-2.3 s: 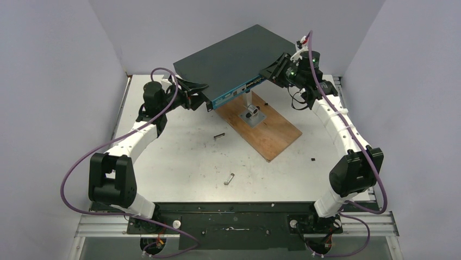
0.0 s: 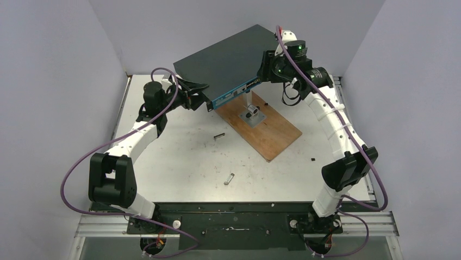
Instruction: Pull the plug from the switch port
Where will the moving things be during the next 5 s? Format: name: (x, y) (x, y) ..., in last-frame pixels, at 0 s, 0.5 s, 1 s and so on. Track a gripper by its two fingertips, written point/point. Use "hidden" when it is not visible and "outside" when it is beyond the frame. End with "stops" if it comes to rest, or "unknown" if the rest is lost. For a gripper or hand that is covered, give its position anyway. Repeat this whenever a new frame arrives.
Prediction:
robot's right gripper: (258, 73)/(268, 73) (257, 73)/(266, 73) (257, 73)/(263, 73) (259, 73)/(262, 73) (259, 75)/(263, 75) (268, 93)/(272, 93) (266, 78)/(275, 77) (258, 71)/(267, 71) (258, 71)/(264, 72) stops

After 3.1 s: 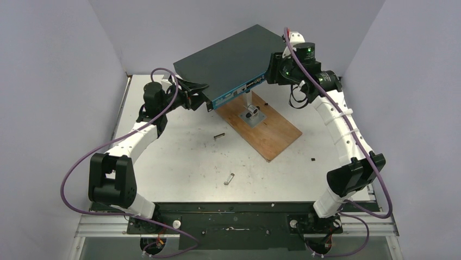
robot's right gripper: (266, 75)/(275, 75) (257, 71)/(266, 72) (259, 72)/(264, 72) (260, 72)/(263, 73) (261, 73)/(263, 74) (263, 97)/(265, 97) (267, 79)/(275, 79) (260, 78)/(269, 77) (261, 77)/(270, 76) stops

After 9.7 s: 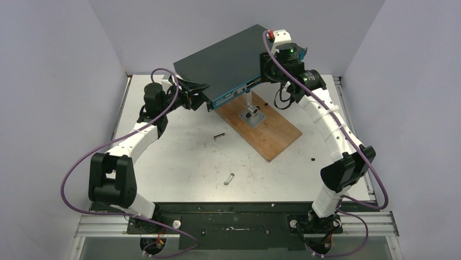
robot's right gripper: (262, 72)/(273, 71) (264, 76)/(275, 75) (264, 76)/(275, 75) (262, 74)/(273, 74) (262, 79)/(272, 78) (262, 77)/(273, 77) (263, 77)/(271, 76) (263, 77)/(264, 77) (286, 83)/(286, 83) (269, 79)/(277, 80) (271, 64)/(280, 66)

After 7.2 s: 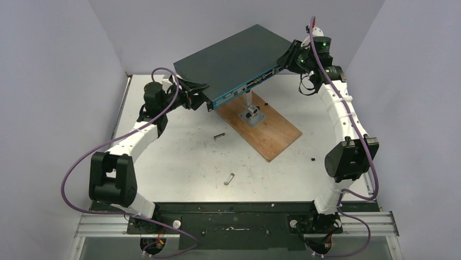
robot's right gripper: (278, 61)/(282, 62) (279, 62)/(283, 63) (290, 78)/(290, 78) (286, 67)/(293, 68) (279, 58)/(285, 58) (278, 58)/(284, 58) (279, 57)/(284, 58) (280, 62)/(287, 64) (276, 61)/(283, 62) (281, 61)/(282, 61) (280, 80)/(280, 80)

